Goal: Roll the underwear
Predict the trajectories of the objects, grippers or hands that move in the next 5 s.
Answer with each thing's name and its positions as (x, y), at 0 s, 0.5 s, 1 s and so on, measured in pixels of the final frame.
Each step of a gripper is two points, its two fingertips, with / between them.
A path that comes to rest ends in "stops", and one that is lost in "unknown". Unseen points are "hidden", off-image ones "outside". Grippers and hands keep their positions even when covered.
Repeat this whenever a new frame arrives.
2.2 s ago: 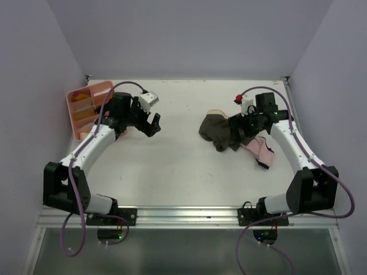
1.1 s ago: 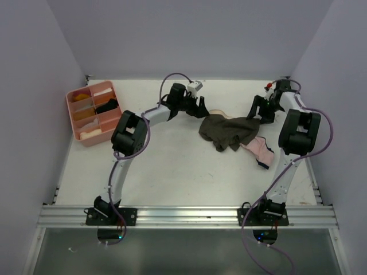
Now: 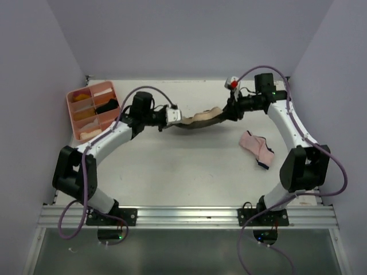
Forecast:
dark olive underwear with beige waistband: (198, 120) (187, 153) (187, 154) (186, 155) (185, 156) stops
robot's left gripper: (180, 121)/(180, 123) (160, 154)/(159, 163) (163, 139)/(165, 144) (157, 148)/(159, 153) (153, 150)/(152, 158) (161, 161)/(158, 168) (160, 178)/(158, 183) (157, 181)/(156, 185) (155, 177)/(153, 184) (153, 165)/(150, 173) (149, 160)/(147, 167)
robot's right gripper: (219, 118)/(220, 114) (227, 162)/(226, 149) (209, 147)/(211, 144) (212, 160)/(215, 157) (202, 141)/(205, 138) (211, 166)/(212, 164) (213, 171)/(214, 170) (217, 176)/(217, 176) (215, 172)/(215, 170) (201, 161)/(201, 160) (196, 163)/(197, 162)

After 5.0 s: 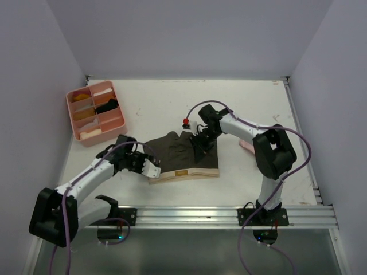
dark olive underwear with beige waistband: (183, 157) (183, 157) (183, 157) (183, 157) (183, 157) (188, 157) (194, 158) stops
robot's left gripper: (148, 160)/(147, 167) (144, 159)/(145, 165) (146, 158)/(147, 165) (151, 160)/(151, 160) (151, 154)/(151, 154) (169, 145)/(169, 145) (189, 148)/(189, 148) (186, 148)/(186, 148) (189, 148)/(189, 148) (190, 149)/(190, 149) (195, 146)/(195, 146)
robot's right gripper: (196, 162)/(196, 162) (193, 158)/(193, 158) (190, 154)/(190, 154) (189, 158)/(189, 158) (189, 158)/(189, 158) (189, 158)/(189, 158) (188, 158)/(188, 158) (184, 154)/(184, 154) (178, 155)/(178, 155) (192, 142)/(193, 142) (204, 157)/(205, 157)

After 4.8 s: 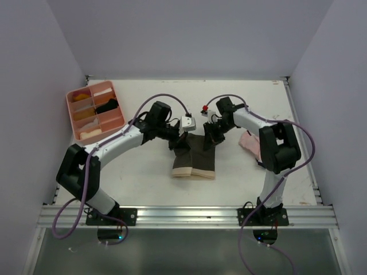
robot's left gripper: (191, 148)/(191, 148) (205, 150)/(205, 150) (213, 152)/(213, 152) (214, 153)/(214, 153) (210, 155)/(210, 157) (207, 140)/(208, 149) (178, 147)/(183, 166) (180, 156)/(187, 176) (183, 154)/(190, 173) (185, 152)/(191, 169) (173, 156)/(178, 172)
robot's right gripper: (204, 149)/(204, 149) (204, 158)/(204, 158) (204, 157)/(204, 157) (208, 150)/(209, 150) (218, 149)/(219, 149) (216, 152)/(216, 152) (201, 154)/(202, 154) (199, 162)/(199, 163) (196, 155)/(197, 155) (195, 161)/(196, 161) (195, 161)/(196, 161)

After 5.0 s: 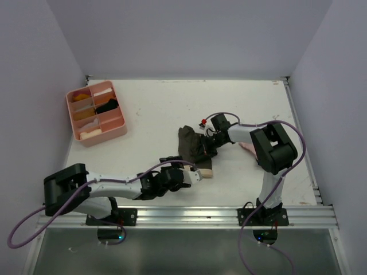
robot's left gripper: (172, 157)/(178, 173) (196, 149)/(199, 155) (187, 165)/(187, 165) (187, 163)/(187, 163) (185, 164)/(185, 164) (185, 164)/(185, 164) (185, 164)/(185, 164) (185, 164)/(185, 164) (181, 162)/(183, 168) (186, 161)/(185, 171) (193, 168)/(188, 177)
robot's right gripper: (195, 161)/(196, 161) (195, 161)/(195, 162) (195, 161)/(195, 161) (213, 138)/(215, 139) (192, 142)/(195, 142) (189, 151)/(193, 151) (197, 145)/(197, 145) (212, 136)/(215, 135) (211, 132)/(214, 132) (214, 138)/(216, 138) (210, 144)/(211, 144)

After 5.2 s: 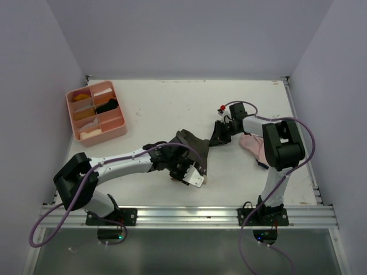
robot's left gripper: (192, 169)/(187, 178) (185, 169)/(182, 178) (182, 171)/(182, 171) (178, 171)/(178, 171) (174, 173)/(174, 173) (178, 168)/(176, 177) (184, 156)/(185, 162) (181, 161)/(183, 163) (179, 163)/(182, 164) (182, 129)/(187, 138) (190, 125)/(196, 124)
robot's right gripper: (208, 145)/(210, 145) (208, 145)/(209, 145) (207, 143)/(209, 144) (208, 143)/(209, 143) (208, 143)/(209, 143) (208, 142)/(209, 143) (213, 126)/(216, 126) (190, 139)/(191, 139) (187, 146)/(193, 148) (191, 135)/(198, 134) (188, 147)/(191, 148)

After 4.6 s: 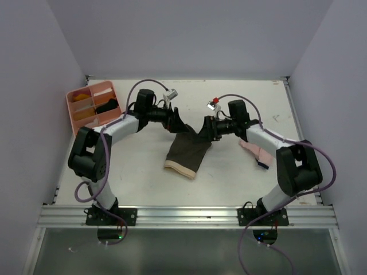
robot's left gripper: (183, 125)/(189, 131) (191, 127)/(197, 125) (190, 121)/(196, 118) (177, 111)/(179, 114) (171, 162)/(171, 161) (169, 155)/(172, 156) (174, 157)/(174, 161) (173, 168)/(176, 167) (167, 141)/(172, 145) (166, 131)/(169, 140) (168, 152)/(171, 157)
robot's right gripper: (193, 142)/(198, 141) (187, 150)/(189, 151) (187, 157)/(190, 158) (184, 134)/(186, 134) (185, 147)/(188, 148) (186, 144)/(189, 145) (186, 138)/(189, 139) (188, 144)/(191, 145) (195, 152)/(199, 156) (192, 129)/(195, 131) (194, 144)/(196, 146)

